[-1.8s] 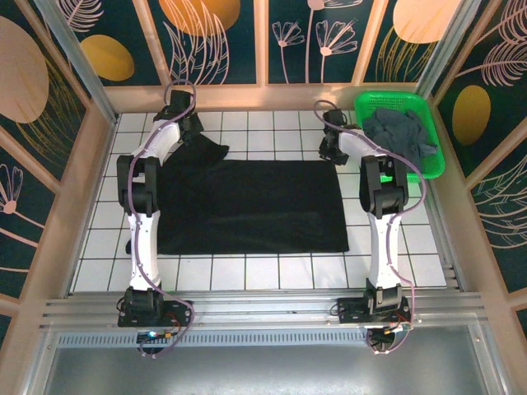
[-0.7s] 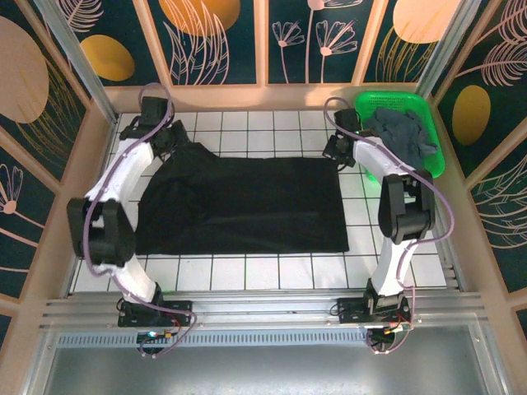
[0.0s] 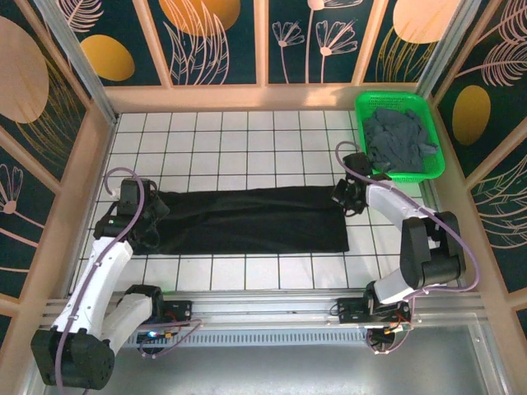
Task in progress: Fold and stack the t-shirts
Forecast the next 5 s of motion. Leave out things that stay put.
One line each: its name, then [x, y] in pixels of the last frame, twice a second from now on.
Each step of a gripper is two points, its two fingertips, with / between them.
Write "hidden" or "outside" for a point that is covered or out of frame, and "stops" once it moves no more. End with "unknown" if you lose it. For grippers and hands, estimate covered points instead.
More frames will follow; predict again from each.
black t-shirt: [240, 221] [240, 222] [240, 223] [240, 224] [240, 223] [241, 218] [237, 196] [236, 191] stops
robot's left gripper: [154, 208]/[155, 207] [147, 219]/[147, 219] [146, 239]/[147, 239] [135, 223]/[142, 210] [137, 206]/[147, 193] [142, 205]/[142, 205] [137, 174]/[140, 171] [153, 162]/[163, 152] [178, 184]/[190, 178] [189, 189]/[190, 188] [207, 206]/[207, 205]
robot's right gripper: [341, 200]/[342, 200] [343, 204]/[343, 204] [345, 216]/[345, 217] [338, 198]/[346, 203] [325, 199]/[332, 203] [326, 192]/[332, 196] [319, 162]/[328, 166] [320, 160]/[331, 166] [289, 170]/[301, 176] stops

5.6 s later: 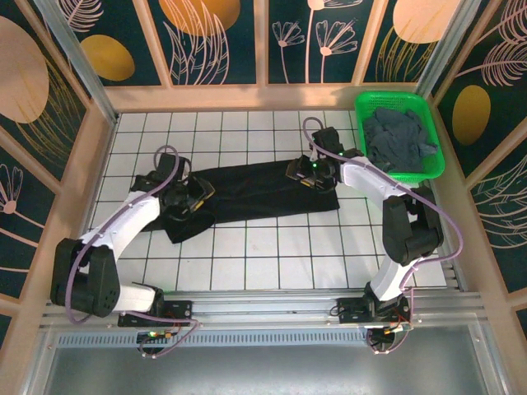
robot's left gripper: [202, 201]/[210, 193] [196, 213]/[203, 201] [201, 216]/[203, 200] [202, 217]/[202, 217] [204, 228]/[204, 228] [187, 200]/[191, 190] [156, 210]/[163, 202] [154, 210]/[162, 202] [156, 212]/[164, 205] [157, 215]/[165, 207] [162, 208]/[163, 207]
robot's right gripper: [290, 174]/[301, 180] [284, 177]/[295, 183] [279, 180]/[290, 185] [279, 180]/[290, 185] [277, 178]/[288, 183] [270, 176]/[280, 181] [264, 175]/[274, 179] [263, 181]/[272, 185] [261, 179]/[270, 183] stops

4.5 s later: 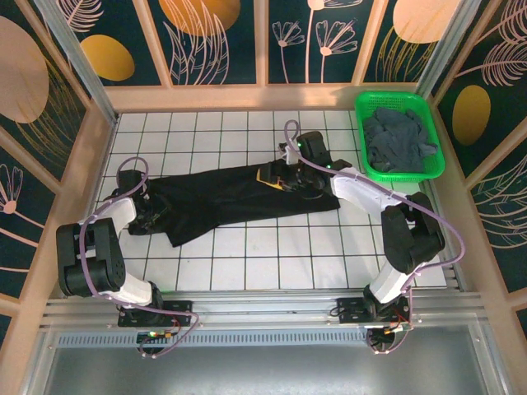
black t-shirt: [231, 198] [231, 198] [231, 197] [233, 195] [233, 195] [227, 196] [228, 194] [249, 196] [276, 198] [281, 197] [281, 197]
robot's left gripper: [156, 216]/[165, 208] [162, 208]/[164, 206] [156, 204]/[156, 203] [146, 184]/[147, 184] [148, 193]/[149, 193] [130, 184]/[138, 175] [175, 192]/[177, 188] [207, 156]/[210, 153] [278, 137]/[282, 133] [261, 125]/[270, 118] [241, 242]/[251, 238]
robot's right gripper: [258, 178]/[267, 182] [258, 178]/[266, 182] [258, 178]/[267, 182] [258, 178]/[267, 182] [265, 179]/[273, 183] [300, 169]/[304, 172] [306, 169]/[309, 171] [324, 201]/[328, 202] [293, 249]/[298, 253] [300, 230]/[312, 238] [316, 258]/[329, 263]

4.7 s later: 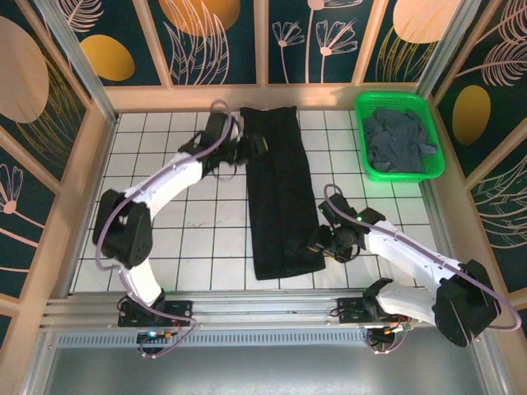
black t-shirt: [282, 197] [281, 198] [280, 199] [278, 197] [278, 184] [277, 173] [277, 170] [277, 170] [277, 170] [274, 179] [268, 185]
robot's left gripper: [255, 153]/[264, 147] [243, 262]/[255, 258] [254, 273]/[261, 271] [249, 279]/[249, 278] [254, 219]/[255, 218] [254, 177]/[256, 175] [235, 193]/[247, 182] [237, 224]/[246, 212] [249, 216]/[251, 213] [247, 217]/[248, 217] [238, 217]/[238, 217]
robot's right gripper: [314, 247]/[328, 254] [318, 261]/[326, 264] [314, 269]/[315, 269] [308, 280]/[309, 280] [306, 216]/[307, 216] [301, 181]/[303, 182] [302, 170]/[319, 180] [302, 212]/[316, 223] [305, 219]/[307, 221] [303, 220]/[303, 221] [301, 221]/[301, 221]

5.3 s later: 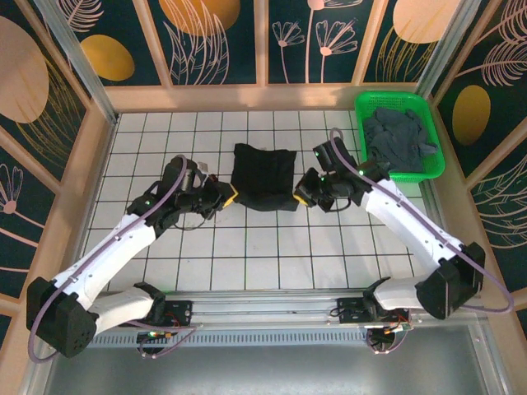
black t-shirt: [263, 179] [263, 172] [263, 171] [263, 170] [260, 167] [220, 154] [161, 141] [153, 141] stops
robot's left gripper: [235, 194]/[235, 193] [234, 157]/[234, 156] [229, 153]/[238, 138] [268, 206]/[277, 185] [278, 199]/[279, 186] [240, 174]/[240, 173] [166, 160]/[166, 160] [154, 170]/[168, 151] [123, 139]/[139, 114] [127, 209]/[154, 195] [131, 184]/[159, 174]
robot's right gripper: [298, 197]/[298, 197] [293, 147]/[293, 147] [292, 137]/[304, 147] [303, 179]/[315, 190] [313, 173]/[323, 185] [315, 174]/[325, 186] [307, 170]/[317, 180] [301, 155]/[311, 167] [330, 112]/[346, 130] [361, 189]/[390, 198] [362, 180]/[390, 187]

